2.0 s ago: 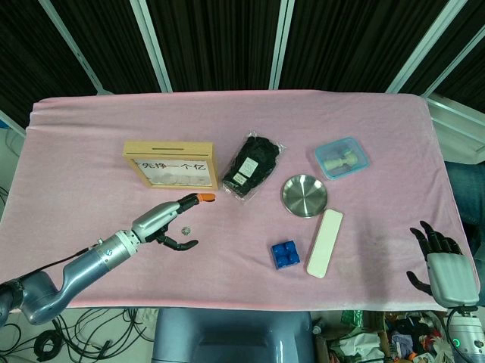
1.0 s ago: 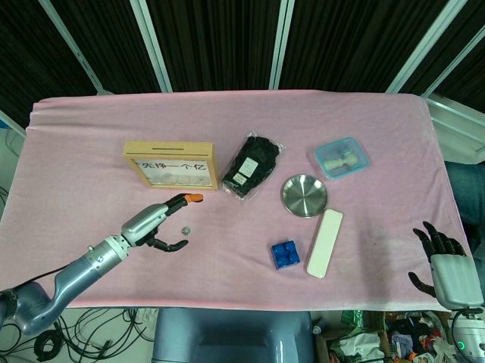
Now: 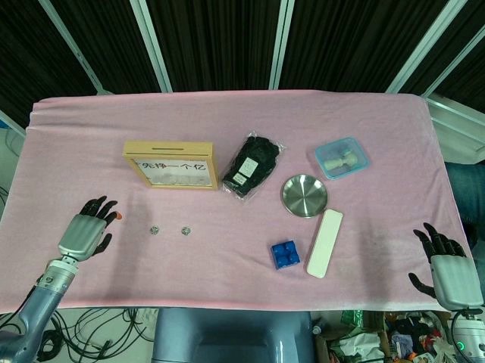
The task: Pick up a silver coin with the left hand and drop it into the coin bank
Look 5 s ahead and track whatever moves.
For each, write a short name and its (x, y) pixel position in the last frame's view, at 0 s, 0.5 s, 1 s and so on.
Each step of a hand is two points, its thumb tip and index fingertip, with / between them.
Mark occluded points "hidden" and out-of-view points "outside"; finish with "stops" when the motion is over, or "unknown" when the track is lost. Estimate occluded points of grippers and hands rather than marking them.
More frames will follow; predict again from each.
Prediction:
left robot hand: (111, 234)/(120, 218) (123, 235)/(130, 220) (140, 237)/(146, 225) (145, 237)/(151, 227) (148, 237)/(154, 228) (149, 237)/(155, 228) (152, 237)/(157, 229) (153, 238)/(158, 232) stops

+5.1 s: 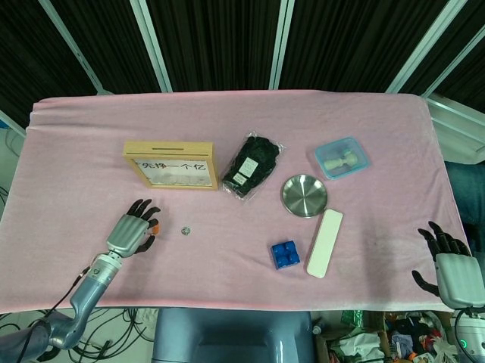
silver coin: (155, 234) (152, 234) (152, 234) (154, 224) (156, 192) (161, 153) (171, 137) (165, 142) (167, 146) (168, 147) hidden
left robot hand: (154, 235)/(155, 233) (148, 233)/(150, 231) (149, 234)/(151, 232) (151, 223)/(152, 221) (151, 192)/(153, 189) (157, 153)/(159, 150) (166, 136)/(168, 134) (162, 142)/(163, 139) (163, 146)/(165, 143) (167, 147)/(171, 136) (152, 156)/(160, 131)

